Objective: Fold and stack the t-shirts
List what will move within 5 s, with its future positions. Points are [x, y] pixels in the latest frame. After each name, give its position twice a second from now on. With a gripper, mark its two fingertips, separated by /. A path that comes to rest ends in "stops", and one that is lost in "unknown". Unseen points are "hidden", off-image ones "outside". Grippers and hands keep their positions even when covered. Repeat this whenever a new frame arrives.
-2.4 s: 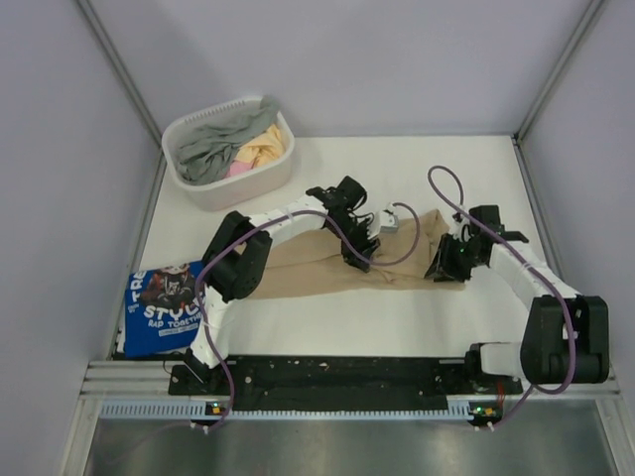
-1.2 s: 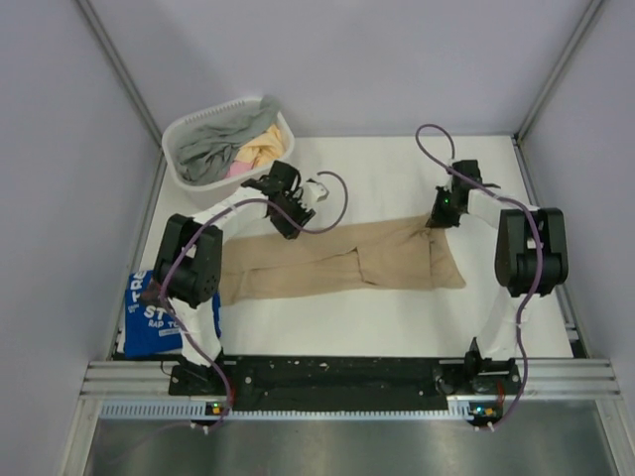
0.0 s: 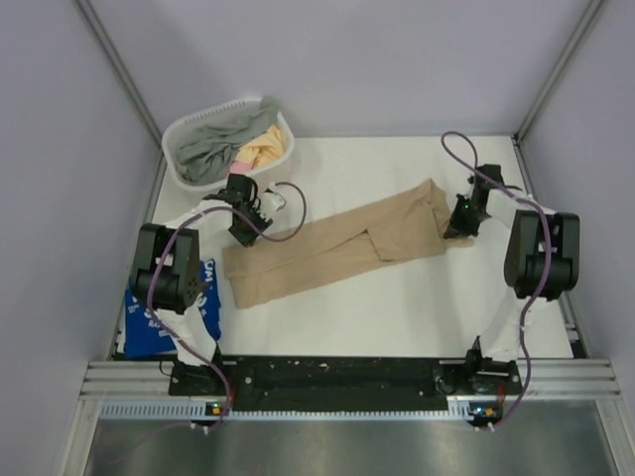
tan t-shirt: [346, 244] [379, 231] [379, 231] [379, 229] [380, 227] [381, 215] [381, 207] [381, 207] [381, 206] [380, 210] [376, 233]
robot's left gripper: [247, 238]/[253, 244] [304, 296]/[301, 316] [325, 302]/[317, 325] [332, 311]/[329, 318] [329, 319]/[329, 319] [346, 217]/[346, 217] [347, 202]/[348, 205] [330, 158]/[342, 177] [342, 246]/[339, 267] [336, 257]/[336, 257] [331, 278]/[331, 278]
robot's right gripper: [445, 236]/[445, 236] [396, 152]/[415, 155] [391, 243]/[399, 214] [396, 330]/[391, 316] [401, 329]/[401, 329] [414, 229]/[414, 229] [411, 211]/[412, 210] [421, 184]/[434, 165] [407, 276]/[405, 255] [404, 263]/[404, 262] [406, 296]/[406, 295]

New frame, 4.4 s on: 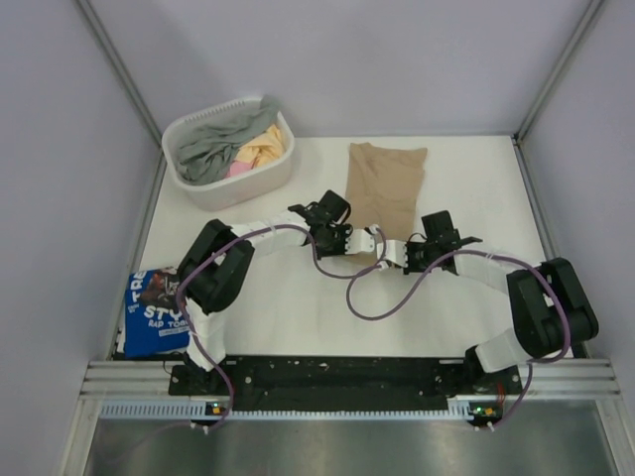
tan t-shirt: [381, 205] [377, 229] [374, 246] [374, 248] [374, 237] [374, 237] [375, 236] [342, 244] [300, 253] [280, 257] [279, 257]
robot's left gripper: [336, 255]/[336, 255] [333, 270]/[333, 270] [327, 259]/[327, 259] [340, 207]/[340, 207] [327, 200]/[336, 209] [310, 205]/[334, 215] [341, 223]/[346, 223] [310, 236]/[310, 236] [255, 242]/[255, 242] [241, 238]/[251, 244] [244, 246]/[257, 249]
robot's right gripper: [403, 262]/[403, 261] [402, 283]/[402, 282] [417, 273]/[417, 273] [420, 214]/[420, 214] [411, 206]/[419, 199] [401, 202]/[427, 196] [403, 216]/[430, 213] [407, 215]/[435, 211] [379, 223]/[405, 214] [314, 224]/[337, 224] [298, 229]/[317, 233]

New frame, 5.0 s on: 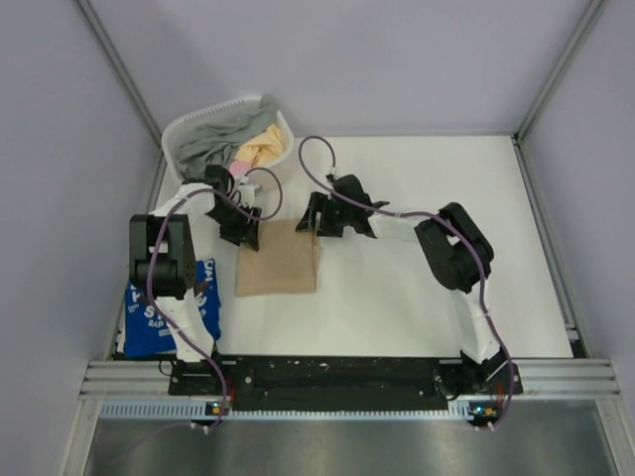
tan t-shirt: [279, 257] [277, 260] [267, 268] [259, 274] [246, 272] [211, 273] [184, 291] [174, 300] stops
robot's left gripper: [245, 246]/[257, 249] [249, 251]/[249, 251] [237, 258]/[237, 258] [226, 262]/[226, 262] [209, 267]/[209, 267] [165, 274]/[165, 274] [134, 293]/[134, 293] [120, 306]/[120, 306] [127, 295]/[127, 295] [105, 275]/[128, 281] [128, 272]/[132, 273]
robot's right gripper: [297, 230]/[314, 234] [299, 236]/[299, 236] [289, 244]/[289, 244] [285, 250]/[285, 250] [272, 249]/[272, 249] [235, 249]/[235, 249] [199, 267]/[199, 267] [189, 275]/[190, 275] [195, 274]/[195, 274] [200, 252]/[211, 252] [210, 243]/[211, 243]

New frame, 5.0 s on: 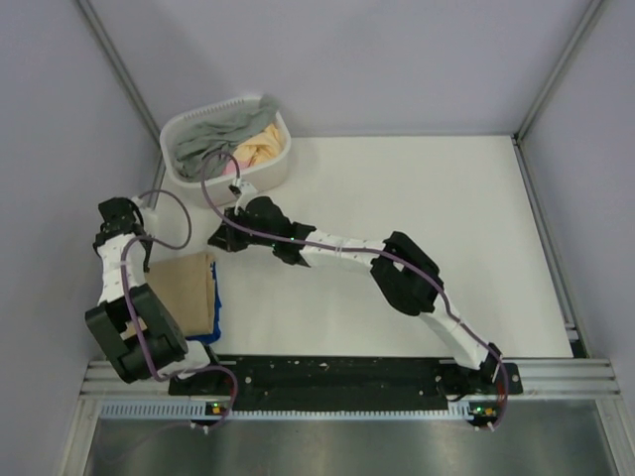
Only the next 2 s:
robot's left gripper: [129, 274]/[133, 274] [126, 286]/[129, 286] [114, 236]/[152, 243] [222, 224]/[252, 244] [226, 246]/[257, 259]
robot's right gripper: [208, 243]/[209, 243] [207, 269]/[207, 269] [239, 243]/[262, 227] [409, 219]/[443, 213] [431, 243]/[466, 241]

